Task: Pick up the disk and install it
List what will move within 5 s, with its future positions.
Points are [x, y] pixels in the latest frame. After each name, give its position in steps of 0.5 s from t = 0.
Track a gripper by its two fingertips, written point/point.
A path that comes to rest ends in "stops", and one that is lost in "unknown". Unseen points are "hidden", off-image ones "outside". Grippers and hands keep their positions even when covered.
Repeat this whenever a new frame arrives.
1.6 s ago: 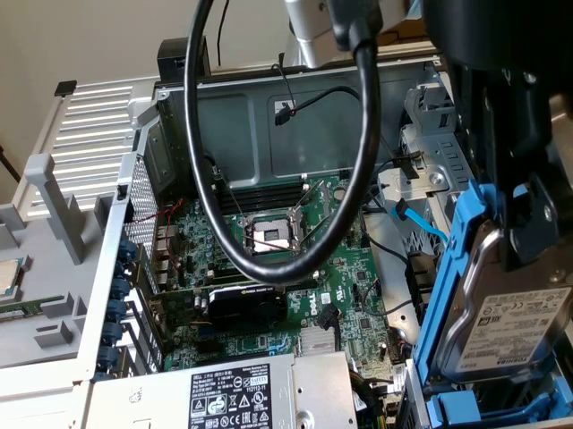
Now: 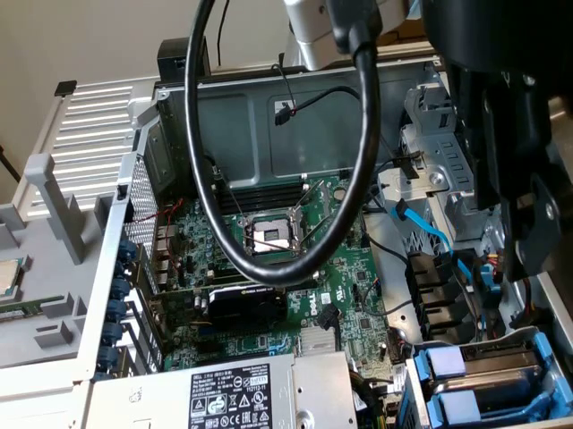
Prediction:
black robot gripper: [515, 279]/[486, 207] [515, 277]/[486, 205] [514, 274]/[486, 203] [514, 272]/[486, 201] [514, 270]/[486, 199] [515, 262]/[487, 191] [512, 258]/[484, 187] [517, 253]/[488, 183] [528, 248]/[497, 178] [530, 241]/[499, 174] [526, 237]/[495, 171]

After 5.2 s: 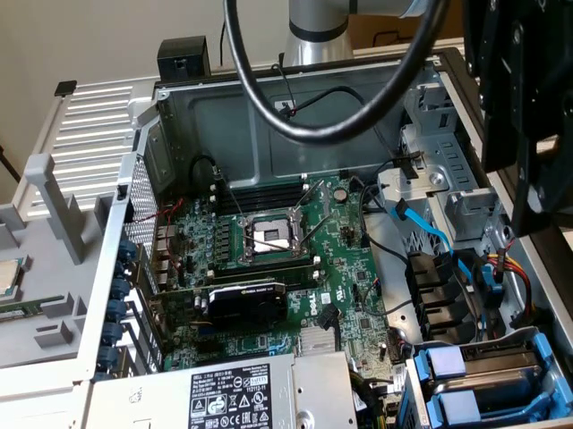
black robot gripper: [524, 235]/[494, 170] [522, 231]/[494, 167] [521, 228]/[494, 165] [520, 228]/[494, 165] [520, 227]/[495, 164] [519, 226]/[495, 164] [519, 225]/[497, 163] [524, 223]/[502, 162] [528, 220]/[507, 160] [532, 218]/[512, 159] [536, 215]/[516, 157]

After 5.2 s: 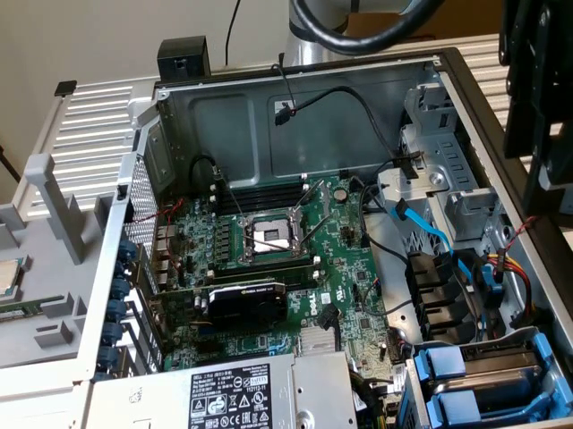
black robot gripper: [537, 214]/[517, 156] [539, 214]/[520, 156] [540, 214]/[521, 157] [541, 214]/[522, 159] [540, 215]/[524, 161] [539, 217]/[524, 163] [538, 218]/[525, 165] [537, 220]/[526, 167] [536, 221]/[526, 169] [535, 223]/[528, 172] [534, 225]/[530, 175]

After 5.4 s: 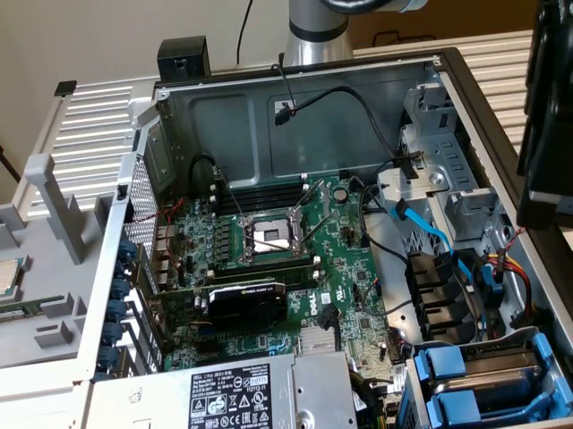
black robot gripper: [534, 227]/[531, 177] [534, 229]/[532, 180] [534, 231]/[534, 182] [533, 232]/[534, 184] [533, 228]/[535, 182] [533, 225]/[535, 180] [533, 225]/[535, 180] [531, 234]/[534, 189] [529, 244]/[532, 198] [526, 252]/[530, 206] [523, 260]/[527, 214]

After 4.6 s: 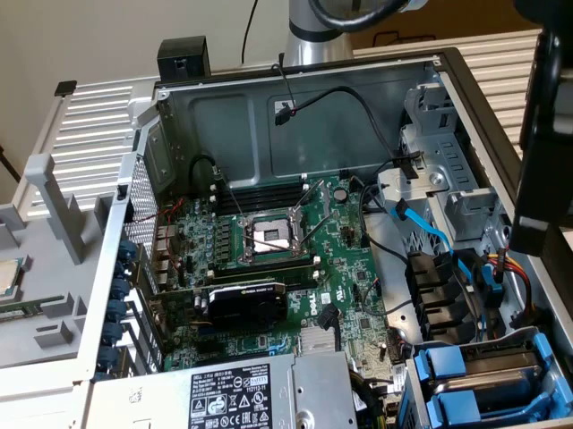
black robot gripper: [526, 254]/[529, 207] [522, 262]/[526, 216] [519, 271]/[522, 224] [515, 280]/[518, 232] [510, 287]/[515, 240] [506, 292]/[510, 245] [502, 295]/[506, 249] [498, 300]/[502, 253] [498, 302]/[501, 256] stops

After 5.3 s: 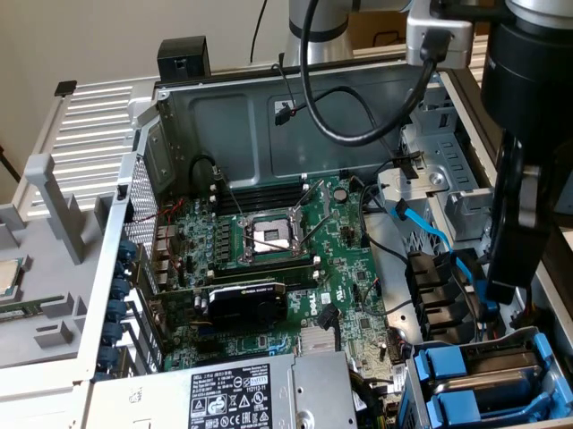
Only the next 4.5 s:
black robot gripper: [500, 303]/[500, 259] [498, 305]/[501, 261] [497, 306]/[501, 264] [496, 307]/[500, 266] [496, 303]/[500, 271] [497, 302]/[499, 275] [497, 298]/[499, 281] stops

